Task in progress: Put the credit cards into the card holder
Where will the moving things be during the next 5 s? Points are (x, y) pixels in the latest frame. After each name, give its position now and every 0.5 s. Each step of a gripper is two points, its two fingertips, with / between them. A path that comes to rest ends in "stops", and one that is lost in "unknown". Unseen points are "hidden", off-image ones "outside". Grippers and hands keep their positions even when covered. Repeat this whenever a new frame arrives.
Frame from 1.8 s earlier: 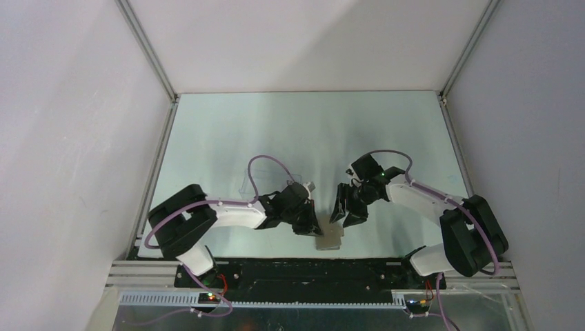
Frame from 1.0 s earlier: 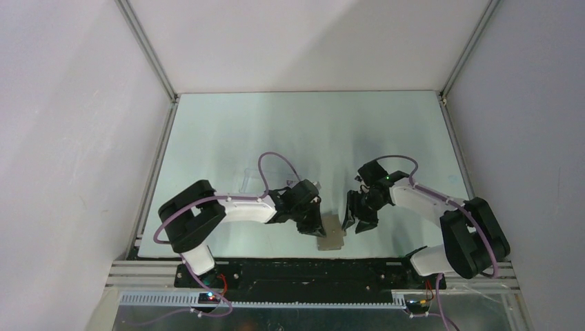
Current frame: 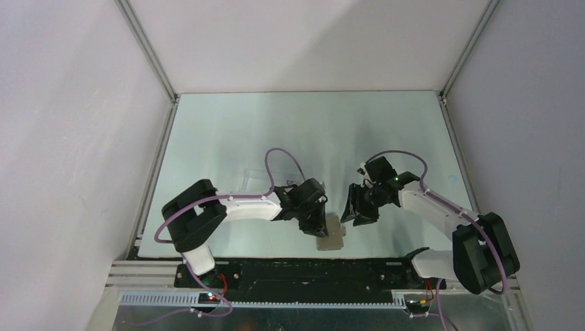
robot's left gripper: (323, 235)/(327, 235) (320, 231)/(323, 231) (318, 236)/(319, 236) (318, 236)/(320, 236) (327, 226)/(335, 225) (333, 229)/(340, 228) (337, 231)/(340, 230) (340, 230)/(340, 230) (333, 230)/(333, 230) stops
robot's right gripper: (342, 221)/(353, 224) (342, 225)/(344, 226) (338, 225)/(340, 226) stops

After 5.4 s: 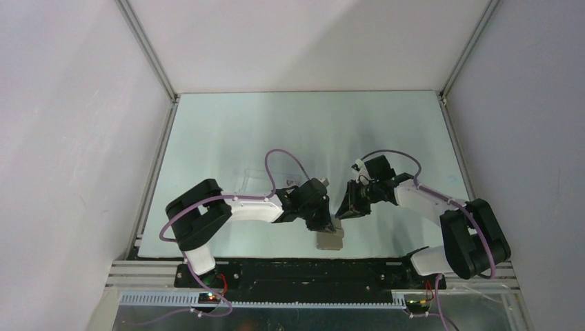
robot's right gripper: (336, 216)/(338, 217) (340, 222)/(340, 222) (338, 227)/(338, 227) (338, 231)/(338, 231) (337, 232)/(337, 232) (338, 234)/(338, 234) (335, 230)/(335, 230) (335, 223)/(335, 223) (334, 227)/(334, 227) (334, 224)/(334, 224) (334, 221)/(334, 221)

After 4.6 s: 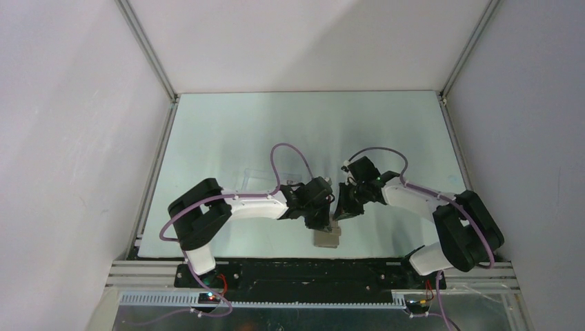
robot's right gripper: (334, 219)/(334, 219) (333, 221)/(333, 221) (333, 221)/(333, 221) (335, 218)/(335, 218) (333, 228)/(333, 228) (332, 231)/(332, 231) (333, 234)/(333, 234) (332, 232)/(332, 232) (333, 220)/(333, 220) (331, 230)/(331, 230) (330, 230)/(330, 230)

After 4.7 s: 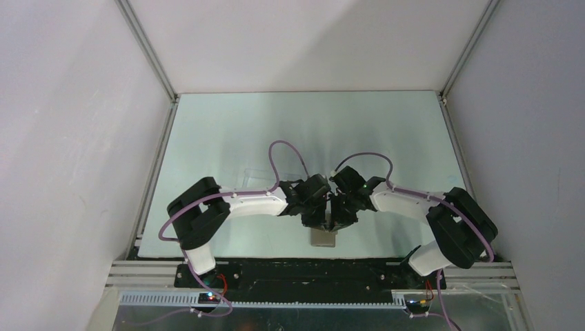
taupe card holder wallet: (323, 230) (321, 229) (319, 228) (319, 228) (318, 228) (316, 228) (316, 228) (316, 228) (316, 228) (316, 228) (311, 228)
robot's left gripper: (325, 227)/(325, 227) (322, 225)/(322, 225) (321, 225)/(321, 225) (321, 225)/(321, 225) (321, 226)/(321, 226) (320, 223)/(320, 223) (319, 222)/(319, 222) (315, 224)/(315, 224) (317, 223)/(317, 223) (316, 223)/(316, 223) (312, 222)/(312, 222)
robot's right gripper: (331, 230)/(331, 230) (327, 228)/(327, 228) (330, 214)/(330, 214) (327, 221)/(327, 221) (324, 213)/(324, 213) stops

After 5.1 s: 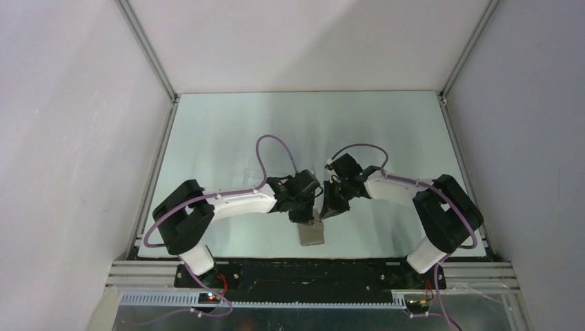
robot's right gripper: (321, 217)/(321, 217) (316, 217)/(316, 217) (315, 217)/(315, 217) (318, 226)/(318, 226) (318, 226)/(318, 226) (317, 226)/(317, 226) (316, 226)/(316, 226) (315, 228)/(315, 228) (315, 231)/(315, 231) (319, 224)/(319, 224) (317, 223)/(317, 223)

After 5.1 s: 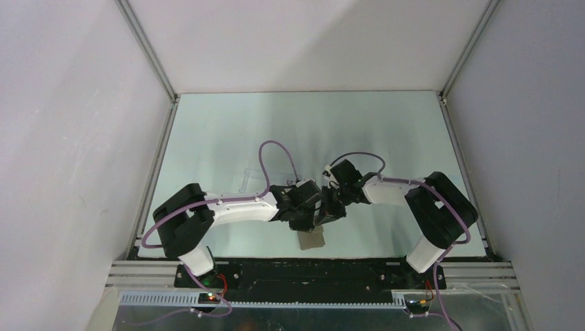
robot's left gripper: (311, 231)/(311, 231) (309, 231)/(309, 231) (308, 232)/(308, 232) (309, 233)/(309, 233) (312, 231)/(312, 231) (314, 230)/(314, 230) (314, 231)/(314, 231) (313, 232)/(313, 232) (304, 230)/(317, 231) (260, 187)/(278, 180) (195, 184)/(217, 171)
robot's right gripper: (316, 223)/(316, 223) (315, 223)/(315, 223) (315, 223)/(315, 223) (314, 223)/(314, 223) (314, 217)/(314, 217) (318, 221)/(318, 221) (317, 226)/(317, 226) (316, 231)/(316, 231) (318, 229)/(318, 229) (346, 186)/(368, 189) (395, 187)/(421, 195)

